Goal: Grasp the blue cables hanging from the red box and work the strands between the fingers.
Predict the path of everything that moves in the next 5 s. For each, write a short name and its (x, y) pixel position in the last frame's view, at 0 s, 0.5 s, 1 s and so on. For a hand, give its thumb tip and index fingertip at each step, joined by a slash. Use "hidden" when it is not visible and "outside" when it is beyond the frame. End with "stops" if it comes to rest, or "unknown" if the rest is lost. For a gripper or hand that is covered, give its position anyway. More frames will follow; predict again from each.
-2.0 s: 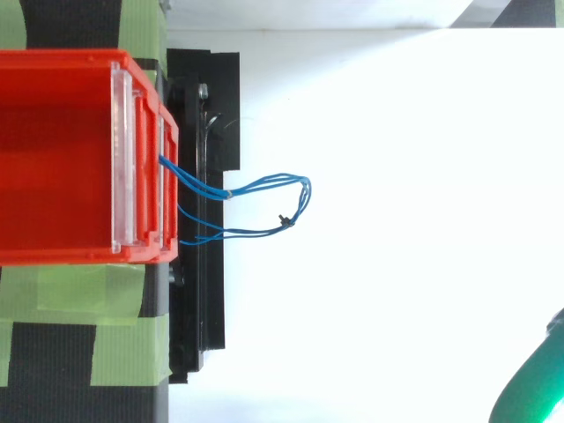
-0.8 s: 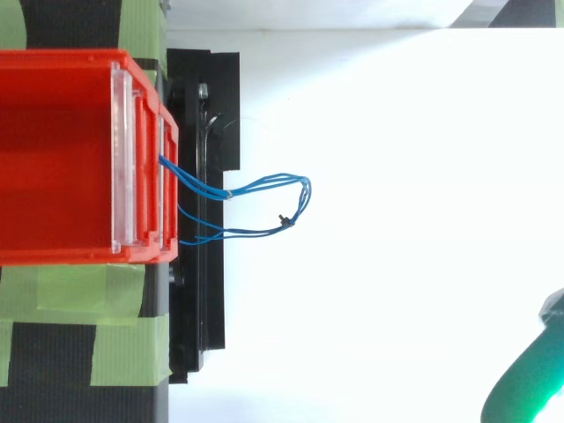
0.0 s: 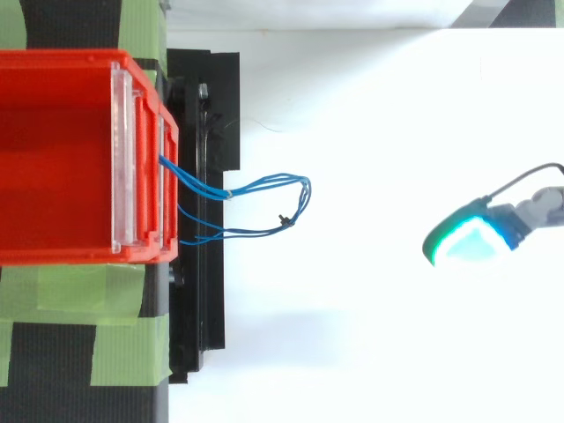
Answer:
blue cable bundle: (240, 203) (240, 203) (240, 203) (240, 203) (240, 204) (239, 207) (238, 206) (238, 206) (239, 212) (241, 227) (245, 240)
five-fingered robot hand: (562, 339)/(442, 275) (562, 313)/(399, 271) (529, 298)/(376, 253) (498, 272)/(351, 224) (440, 249)/(311, 187) (427, 209)/(293, 148) (390, 210)/(272, 142) (333, 246)/(230, 176) (328, 274)/(212, 206) (345, 304)/(200, 243) (355, 319)/(197, 269)

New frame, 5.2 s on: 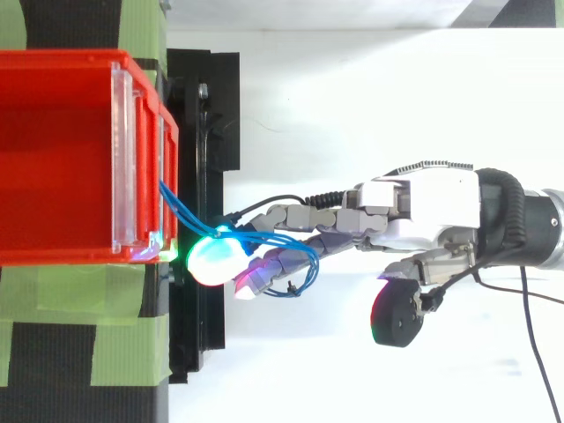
blue cable bundle: (247, 245) (248, 247) (252, 252) (262, 255) (265, 246) (263, 240) (264, 240) (272, 238) (288, 231) stops
five-fingered robot hand: (358, 321)/(198, 277) (354, 317)/(195, 276) (340, 315)/(188, 271) (338, 326)/(185, 284) (336, 347)/(186, 306) (313, 346)/(188, 304) (311, 362)/(198, 321) (333, 364)/(212, 322) (367, 355)/(247, 312) (359, 360)/(245, 315) (359, 360)/(245, 315)

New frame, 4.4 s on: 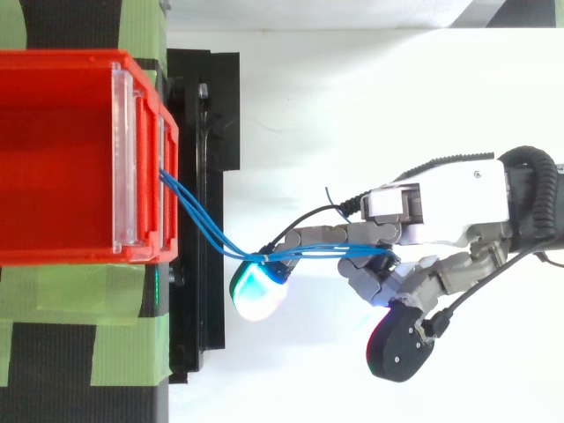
blue cable bundle: (285, 234) (285, 234) (285, 234) (285, 234) (285, 234) (285, 234) (285, 234) (285, 234) (285, 234) (288, 231) (291, 223)
five-fingered robot hand: (360, 360)/(245, 315) (359, 360)/(245, 315) (359, 360)/(245, 315) (359, 360)/(245, 315) (359, 360)/(245, 315) (359, 360)/(245, 315) (359, 360)/(245, 315) (359, 360)/(250, 319) (359, 360)/(261, 329) (357, 352)/(270, 330) (366, 332)/(277, 314)

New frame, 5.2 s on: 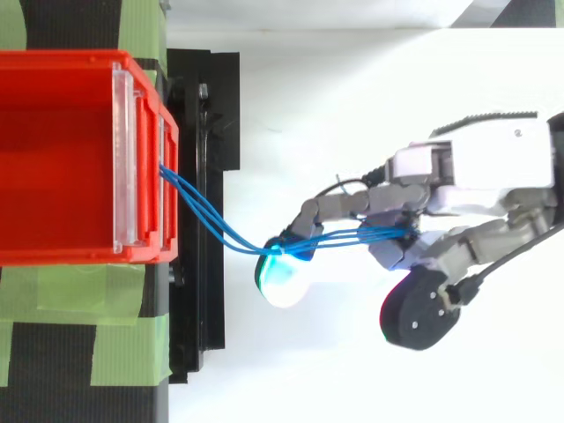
blue cable bundle: (293, 219) (294, 205) (296, 191) (297, 184) (298, 182) (297, 172) (295, 159) (295, 154) (296, 155) (298, 155) (297, 178)
five-fingered robot hand: (373, 322)/(279, 304) (364, 279)/(287, 277) (355, 236)/(295, 249) (341, 220)/(308, 244) (329, 219)/(320, 249) (331, 203)/(317, 234) (317, 188)/(309, 217) (306, 185)/(301, 209) (299, 190)/(292, 208) (291, 195)/(283, 207) (264, 230)/(264, 227)

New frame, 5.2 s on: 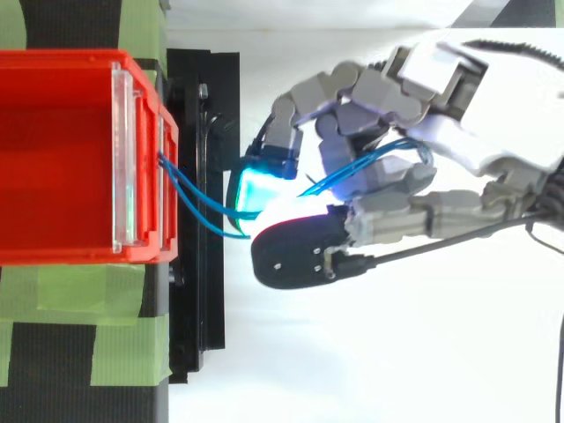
blue cable bundle: (296, 189) (285, 204) (282, 197) (284, 198) (282, 189) (280, 184) (285, 194) (287, 188) (287, 191) stops
five-fingered robot hand: (252, 247)/(255, 237) (241, 261)/(244, 249) (218, 256)/(214, 252) (219, 260)/(207, 255) (222, 241)/(189, 248) (211, 228)/(186, 240) (230, 265)/(226, 249) (240, 251)/(197, 217) (242, 258)/(212, 227) (244, 264)/(226, 238) (242, 262)/(230, 238)

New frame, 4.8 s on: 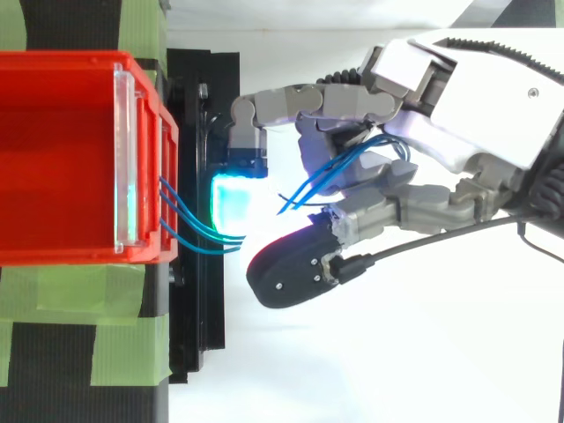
five-fingered robot hand: (246, 268)/(234, 244) (236, 254)/(222, 230) (243, 266)/(228, 231) (257, 287)/(244, 241) (248, 283)/(251, 249) (234, 264)/(237, 235) (232, 263)/(237, 234) (237, 270)/(244, 239) (239, 273)/(252, 243) (234, 275)/(257, 248) (230, 266)/(244, 244)

